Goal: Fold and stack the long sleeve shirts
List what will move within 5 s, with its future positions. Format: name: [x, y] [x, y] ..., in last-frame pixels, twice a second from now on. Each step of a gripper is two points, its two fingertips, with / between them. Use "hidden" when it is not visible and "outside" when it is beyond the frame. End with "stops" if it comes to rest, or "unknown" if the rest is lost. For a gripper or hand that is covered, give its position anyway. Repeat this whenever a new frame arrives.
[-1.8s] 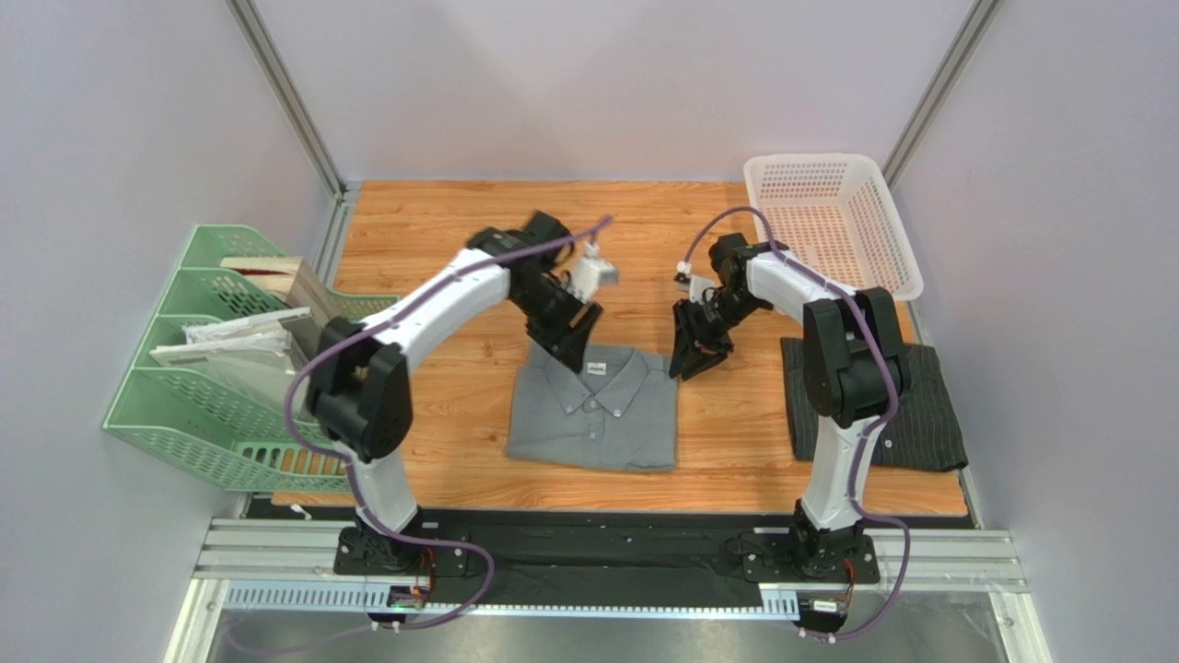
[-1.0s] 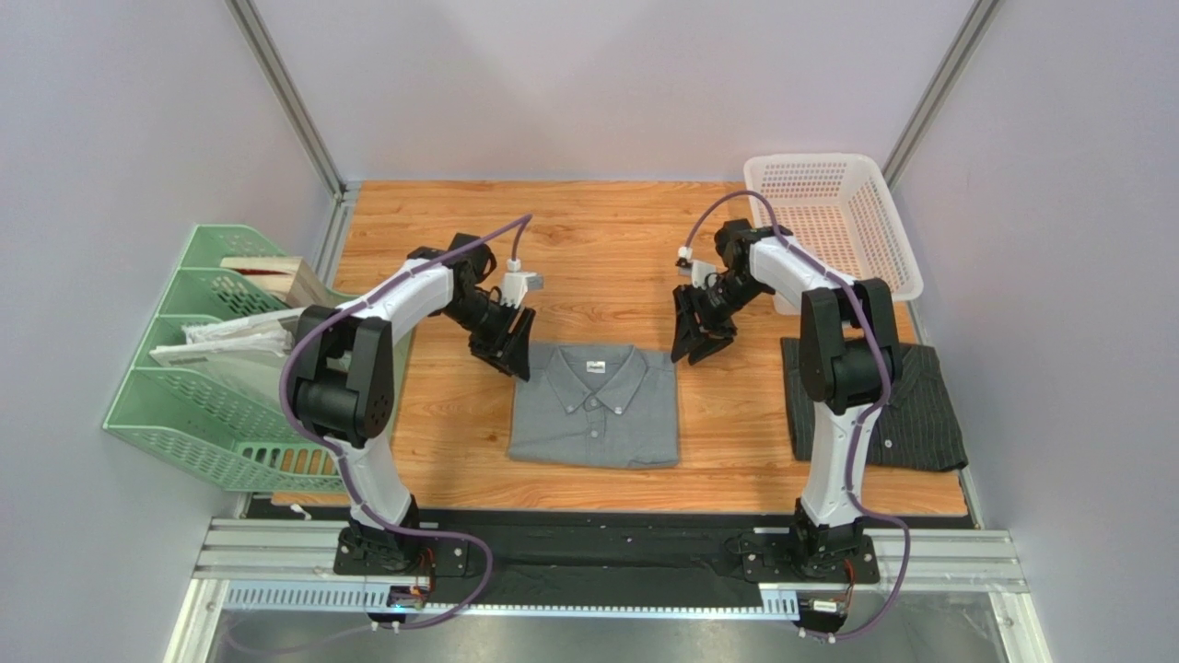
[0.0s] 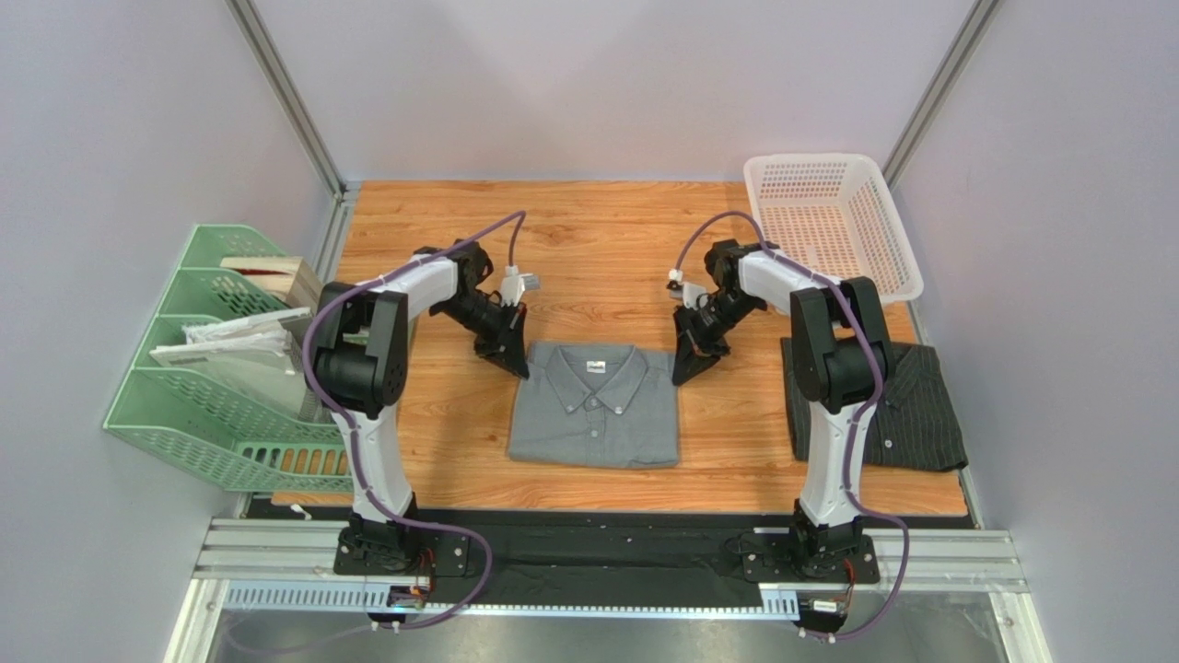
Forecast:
folded grey collared shirt: [595, 405] [595, 405] [595, 405] [597, 404] [607, 393] [610, 389] stops
robot's left gripper: [528, 376]/[528, 376] [530, 371]/[530, 371] [530, 372]/[530, 372] [530, 372]/[530, 372] [531, 369]/[531, 369] [539, 346]/[552, 355] [563, 443]/[575, 437] [563, 386]/[573, 388] [562, 351]/[575, 347] [549, 254]/[572, 291] [623, 294]/[633, 315]
robot's right gripper: [676, 382]/[676, 382] [675, 372]/[684, 373] [670, 381]/[680, 382] [674, 384]/[674, 384] [684, 376]/[684, 376] [669, 354]/[693, 354] [651, 436]/[672, 445] [649, 376]/[669, 380] [631, 344]/[647, 355] [651, 303]/[670, 302] [694, 316]/[717, 326]

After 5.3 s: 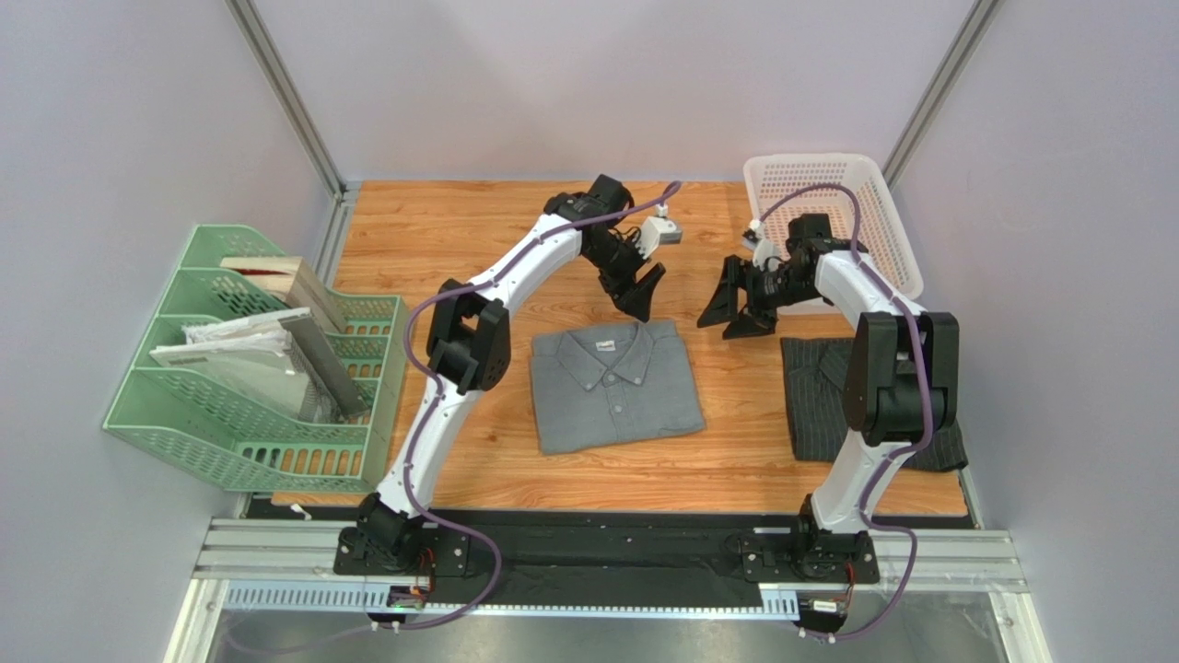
folded grey collared shirt: [615, 387] [602, 417] [593, 444] [593, 444] [595, 444] [598, 439] [600, 431] [614, 423] [694, 411] [776, 369] [804, 368]
robot's left gripper: [637, 299]/[649, 321] [619, 353]/[624, 368] [613, 355]/[620, 375] [636, 359]/[647, 374] [650, 369]/[650, 369] [651, 359]/[651, 359] [646, 347]/[646, 347] [646, 343]/[648, 348] [629, 315]/[639, 340] [615, 314]/[630, 346] [601, 337]/[616, 369]
robot's right gripper: [699, 324]/[722, 335] [702, 327]/[724, 337] [701, 342]/[719, 352] [686, 357]/[705, 366] [671, 371]/[698, 380] [640, 374]/[662, 379] [636, 393]/[649, 396] [649, 407]/[649, 407] [735, 398]/[735, 398] [814, 350]/[814, 350] [842, 348]/[842, 348]

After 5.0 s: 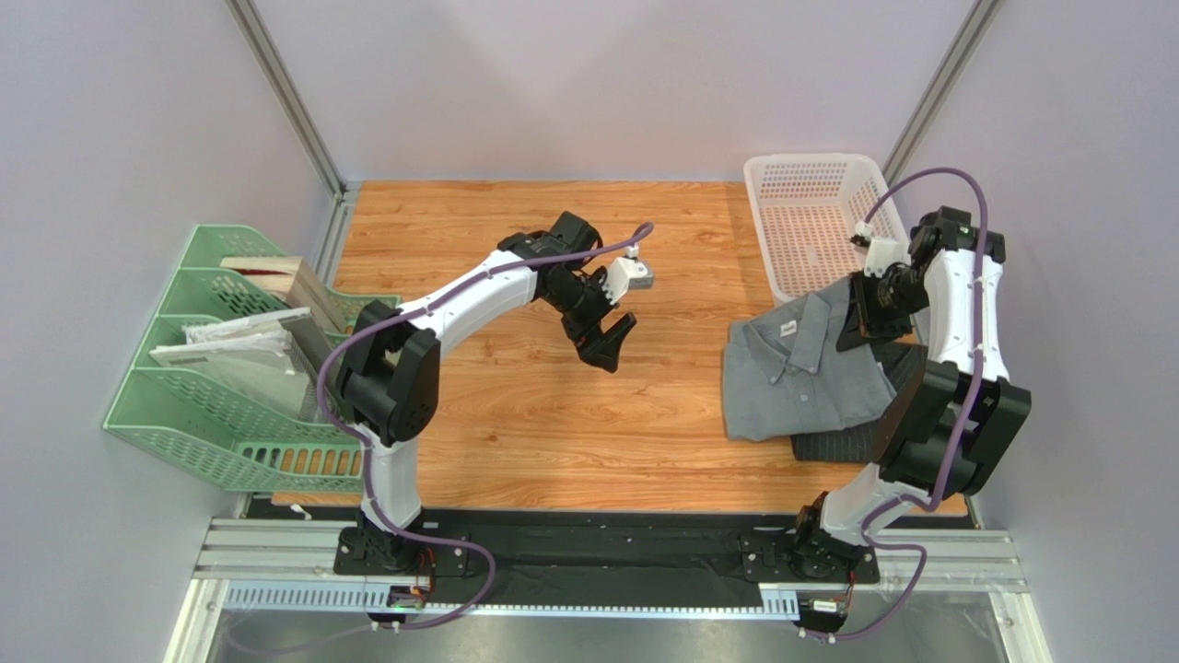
folded grey collared shirt: [805, 368] [809, 383] [822, 382] [832, 379] [835, 382] [836, 383] [836, 383] [840, 383] [851, 382] [861, 381] [861, 392]
robot's left gripper: [601, 337]/[616, 369] [593, 349]/[607, 382] [592, 351]/[607, 385] [592, 353]/[606, 387] [640, 342]/[661, 356] [740, 399]/[766, 399] [762, 391]/[783, 387] [780, 393]/[780, 393] [799, 391]/[799, 391] [817, 398]/[817, 398] [817, 411]/[817, 411]
robot's right gripper: [842, 348]/[842, 348] [839, 366]/[839, 366] [864, 352]/[864, 352] [886, 374]/[886, 374] [899, 374]/[899, 374] [898, 380]/[898, 380] [898, 384]/[898, 384] [899, 382]/[899, 382] [910, 375]/[910, 375] [932, 367]/[932, 367] [927, 381]/[927, 381]

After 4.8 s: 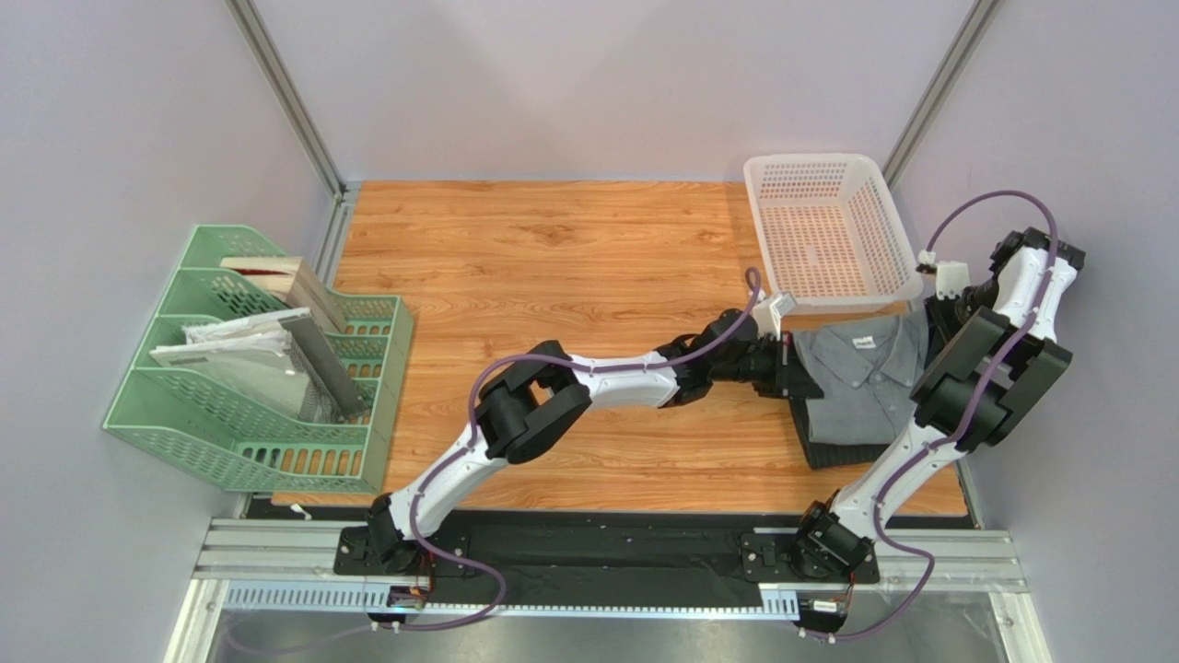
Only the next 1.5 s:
robot's left gripper: [824, 395]/[824, 395] [809, 415]/[815, 416] [772, 386]/[794, 389] [695, 327]/[723, 338]
robot's right gripper: [933, 371]/[933, 371] [919, 393]/[925, 393] [929, 381]/[963, 378] [922, 340]/[942, 337]

